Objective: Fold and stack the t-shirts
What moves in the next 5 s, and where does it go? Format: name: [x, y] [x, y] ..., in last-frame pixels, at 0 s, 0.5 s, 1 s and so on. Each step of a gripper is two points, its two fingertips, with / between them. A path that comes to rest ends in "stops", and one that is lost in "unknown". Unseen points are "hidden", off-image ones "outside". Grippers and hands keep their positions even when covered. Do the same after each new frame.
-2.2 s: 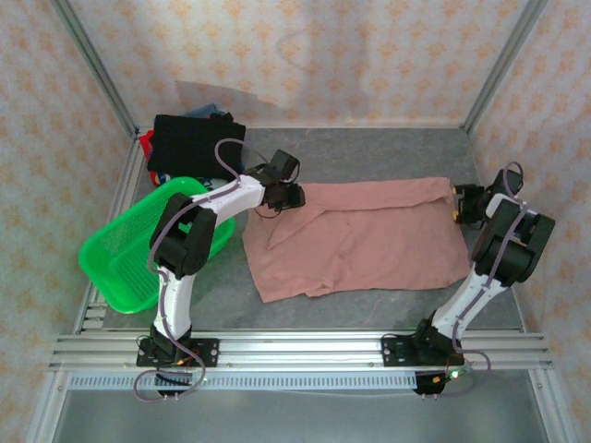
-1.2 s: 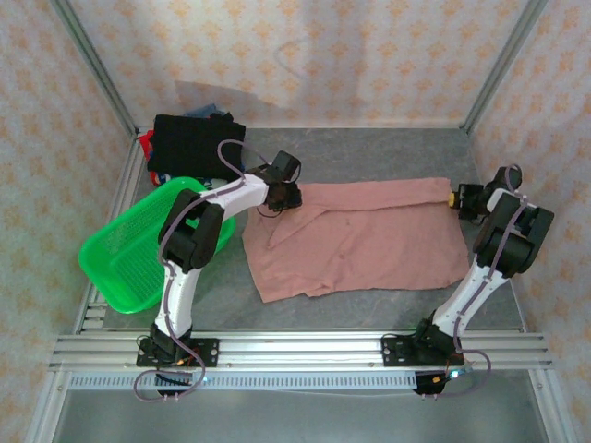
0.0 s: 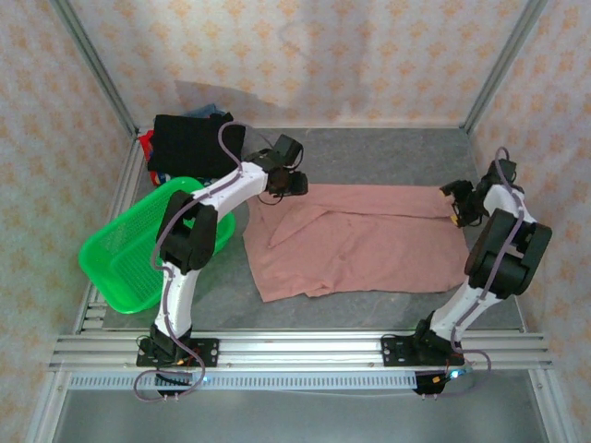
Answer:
robot's left gripper: [287, 190]/[301, 189] [294, 200]/[306, 200] [295, 202]/[304, 202] [302, 207]/[302, 207] [311, 216]/[311, 216] [313, 237]/[313, 237] [317, 244]/[325, 246] [305, 207]/[319, 206] [286, 236]/[291, 235] [282, 246]/[284, 246] [281, 250]/[281, 250]
robot's right gripper: [442, 195]/[452, 216] [404, 207]/[418, 229] [386, 205]/[401, 225] [377, 198]/[391, 218] [377, 195]/[391, 215] [375, 197]/[389, 217] [375, 200]/[389, 219] [343, 212]/[358, 228] [317, 246]/[329, 256] [317, 256]/[326, 262] [317, 252]/[321, 255]

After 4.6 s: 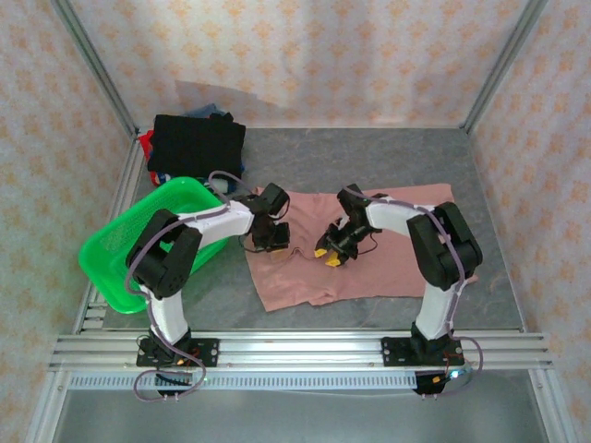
pink t-shirt: [357, 246] [357, 246] [357, 246] [357, 246] [357, 246] [356, 236] [355, 225] [357, 213] [358, 209] stops
robot's left gripper: [282, 247]/[283, 247] [281, 250]/[281, 250] [281, 250]/[281, 250] [280, 249]/[280, 249] [279, 233]/[282, 233] [267, 245]/[276, 243] [263, 217]/[271, 215] [264, 199]/[278, 194] [255, 241]/[271, 232] [276, 245]/[289, 237] [286, 239]/[286, 239]
robot's right gripper: [317, 256]/[326, 262] [318, 253]/[321, 255] [324, 255]/[325, 255] [330, 256]/[332, 257] [342, 243]/[357, 252] [367, 244]/[387, 259] [372, 220]/[388, 236] [377, 198]/[394, 214] [421, 241]/[439, 263] [428, 256]/[438, 274] [433, 262]/[433, 263]

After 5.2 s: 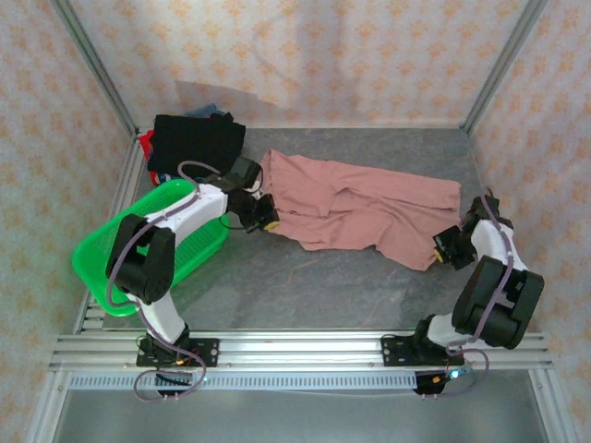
robot's left gripper: [277, 223]/[277, 223] [285, 200]/[285, 200] [301, 185]/[301, 185] [288, 183]/[302, 173] [277, 185]/[285, 179] [280, 183]/[287, 178] [283, 190]/[289, 185] [287, 192]/[288, 191] [285, 183]/[285, 183] [277, 177]/[277, 177] [276, 182]/[276, 182]
robot's right gripper: [439, 255]/[439, 256] [442, 251]/[442, 251] [442, 252]/[442, 253] [440, 254]/[440, 254] [440, 252]/[440, 253] [440, 252]/[440, 253] [439, 252]/[439, 253] [439, 252]/[439, 253] [440, 252]/[440, 253] [446, 264]/[446, 264] [441, 238]/[444, 242]

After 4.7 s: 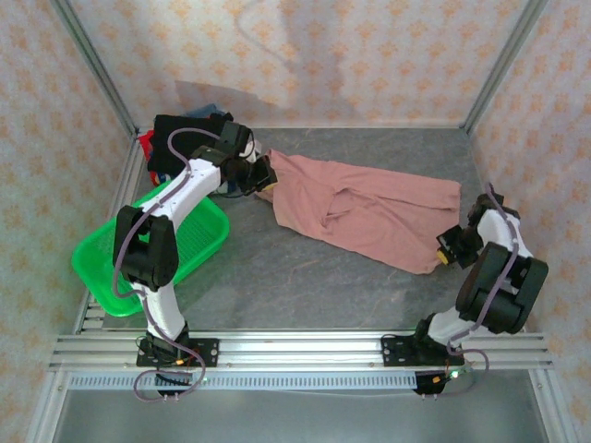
pink t-shirt: [361, 209] [361, 207] [361, 207] [361, 207] [361, 207] [361, 207] [361, 207] [361, 207] [358, 209] [355, 216] [352, 222]
robot's left gripper: [276, 182]/[276, 182] [276, 180]/[276, 180] [276, 180]/[276, 180] [276, 180]/[276, 180] [276, 180]/[276, 180] [276, 183]/[276, 183] [277, 185]/[277, 185] [275, 187]/[275, 187] [254, 198]/[254, 198] [234, 233]/[234, 233] [237, 238]/[237, 238]
robot's right gripper: [442, 258]/[442, 259] [442, 225]/[450, 236] [441, 249]/[445, 261] [444, 244]/[445, 254] [449, 248]/[449, 258] [443, 251]/[442, 262] [442, 254]/[441, 261] [452, 250]/[452, 250] [462, 261]/[462, 262] [448, 287]/[448, 288] [452, 272]/[455, 287]

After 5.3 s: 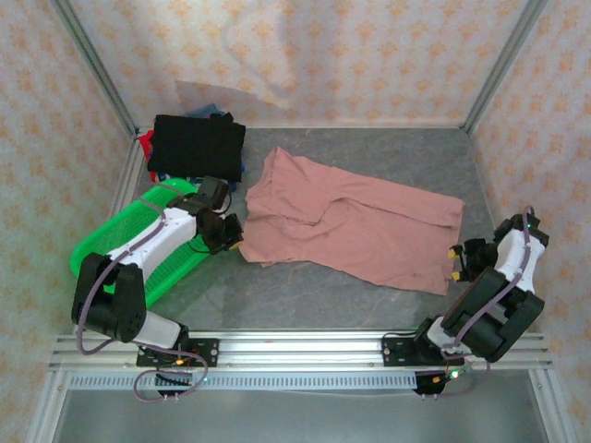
pink t-shirt: [351, 224] [351, 224] [351, 224] [351, 224] [351, 225] [352, 230] [351, 230] [351, 228] [350, 217] [349, 208] [349, 208]
robot's left gripper: [239, 242]/[239, 242] [239, 248]/[239, 248] [239, 249]/[239, 249] [239, 249]/[239, 249] [240, 243]/[240, 243] [240, 243]/[240, 243] [239, 242]/[239, 242] [233, 232]/[233, 232] [228, 227]/[228, 227] [241, 229]/[241, 229] [242, 227]/[242, 227]
robot's right gripper: [451, 259]/[454, 273] [436, 268]/[439, 282] [435, 266]/[437, 280] [436, 271]/[436, 271] [442, 271]/[442, 271] [434, 283]/[437, 294] [450, 267]/[452, 278] [447, 258]/[449, 263] [449, 205]/[452, 216] [457, 230]/[461, 246] [436, 264]/[440, 277]

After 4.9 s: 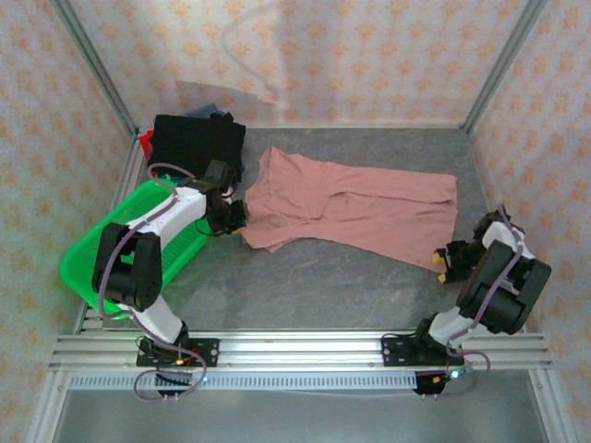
pink t-shirt: [349, 208] [349, 209] [349, 212] [348, 215] [343, 222] [344, 219] [346, 212] [347, 209] stops
robot's left gripper: [242, 227]/[242, 227] [242, 227]/[242, 227] [239, 226]/[239, 226] [237, 234]/[237, 234] [232, 261]/[232, 261] [237, 236]/[237, 236] [252, 190]/[252, 190] [259, 174]/[259, 174] [261, 170]/[261, 170] [259, 173]/[273, 170] [241, 167]/[259, 160]
robot's right gripper: [436, 263]/[440, 277] [438, 269]/[440, 276] [443, 269]/[443, 269] [447, 274]/[447, 274] [447, 276]/[447, 276] [449, 272]/[449, 272] [457, 248]/[458, 248] [455, 238]/[455, 238] [453, 229]/[453, 230] [447, 223]/[449, 227] [449, 200]/[456, 218]

